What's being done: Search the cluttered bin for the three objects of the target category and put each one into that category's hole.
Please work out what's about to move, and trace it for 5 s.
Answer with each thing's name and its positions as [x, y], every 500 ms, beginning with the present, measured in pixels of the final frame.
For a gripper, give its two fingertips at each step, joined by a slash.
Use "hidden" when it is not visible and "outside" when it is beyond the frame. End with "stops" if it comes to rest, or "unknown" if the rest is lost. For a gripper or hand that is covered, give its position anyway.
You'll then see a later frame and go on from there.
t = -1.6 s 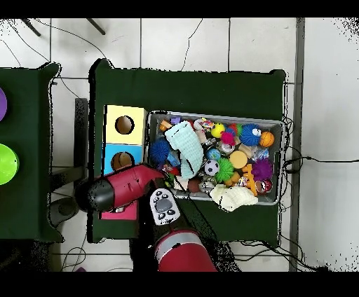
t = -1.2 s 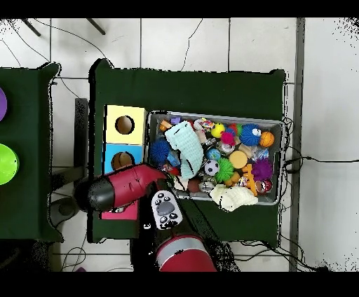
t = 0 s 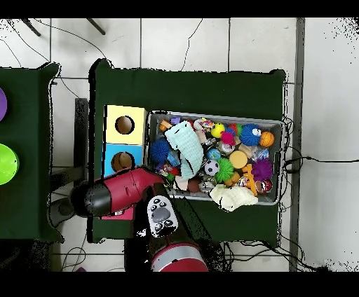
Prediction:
gripper: [123, 204]/[123, 194] [122, 203]/[123, 194] [122, 203]/[122, 193] [122, 203]/[122, 193] [122, 203]/[122, 193] [121, 202]/[121, 192] [120, 202]/[120, 192] [120, 202]/[120, 192] [120, 202]/[120, 195] [118, 200]/[118, 200] [120, 196]/[120, 196]

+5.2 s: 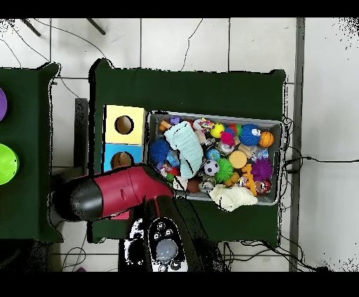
gripper: [120, 196]/[120, 196] [121, 199]/[121, 199] [122, 203]/[122, 203] [122, 203]/[122, 203] [116, 204]/[116, 204] [114, 206]/[114, 206] [114, 206]/[114, 206] [113, 212]/[115, 201] [112, 213]/[113, 201] [110, 215]/[110, 203] [107, 216]/[106, 204]

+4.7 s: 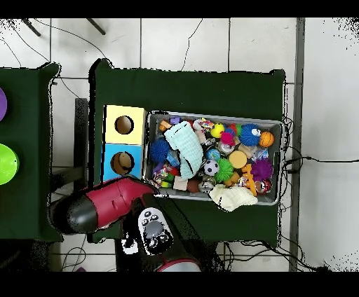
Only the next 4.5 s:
gripper: [108, 215]/[108, 203] [105, 216]/[104, 203] [102, 210]/[100, 197] [100, 208]/[98, 196] [104, 209]/[102, 196] [115, 205]/[114, 193] [123, 193]/[123, 181] [140, 181]/[142, 169] [160, 170]/[162, 158] [166, 164]/[168, 154]

